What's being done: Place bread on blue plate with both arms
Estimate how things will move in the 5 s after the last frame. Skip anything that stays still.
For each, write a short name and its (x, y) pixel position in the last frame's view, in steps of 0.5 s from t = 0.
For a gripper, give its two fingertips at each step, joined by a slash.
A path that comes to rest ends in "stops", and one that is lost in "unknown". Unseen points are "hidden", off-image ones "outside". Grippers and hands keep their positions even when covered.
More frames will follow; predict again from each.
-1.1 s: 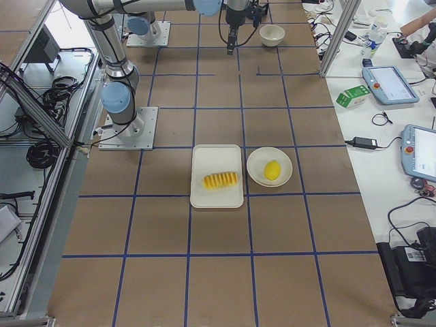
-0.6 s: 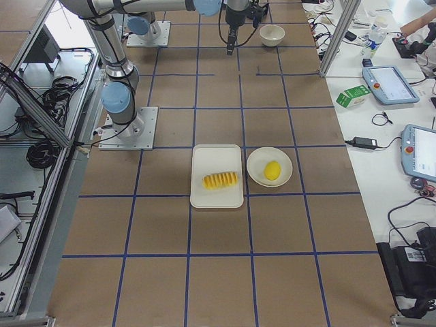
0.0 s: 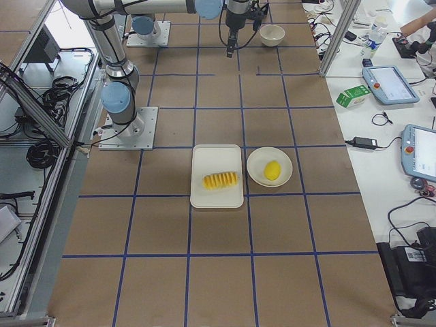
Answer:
ridged yellow bread: (220, 181) (220, 181) (220, 181) (220, 181) (220, 181) (220, 181) (220, 181) (222, 171) (227, 153) (232, 134) (237, 116)
robot's right gripper: (232, 43)/(229, 57) (231, 61)/(227, 75) (235, 90)/(233, 106) (240, 130)/(241, 148) (232, 157)/(232, 176) (226, 170)/(225, 189) (223, 173)/(223, 191) (221, 176)/(221, 186) (223, 160)/(222, 165) (233, 135)/(233, 138) (240, 115)/(240, 118)

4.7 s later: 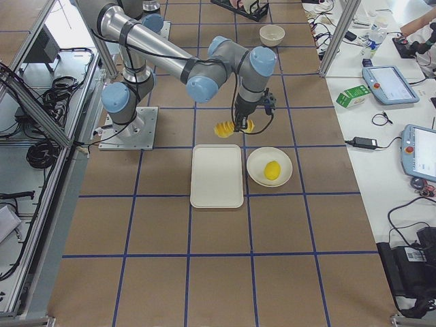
ridged yellow bread: (234, 128) (238, 110) (243, 93) (246, 81) (248, 72) (246, 66) (243, 60) (237, 63) stops
blue plate: hidden hidden (236, 53) (236, 63) (235, 70) stops
robot's left gripper: outside (239, 4)/(239, 4) (239, 41)/(239, 41) (236, 56)/(236, 56) (241, 54)/(240, 56) (246, 23)/(244, 30) outside/(234, 1) outside stops
robot's right gripper: (236, 128)/(236, 131) (241, 110)/(241, 112) (245, 94)/(245, 97) (248, 82)/(248, 84) (250, 71)/(250, 73) (251, 63)/(251, 65) (244, 61)/(243, 63) (236, 65)/(235, 67) (235, 65)/(235, 68) (240, 60)/(238, 70) (248, 54)/(245, 67)

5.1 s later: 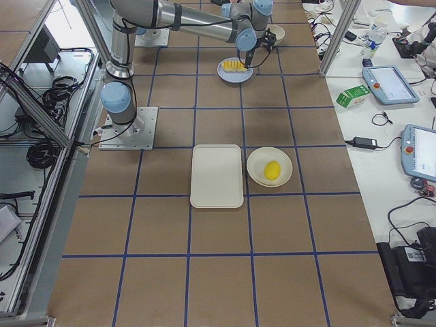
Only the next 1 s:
robot's right gripper: (249, 54)/(246, 67) (245, 56)/(242, 70) (231, 46)/(228, 59)

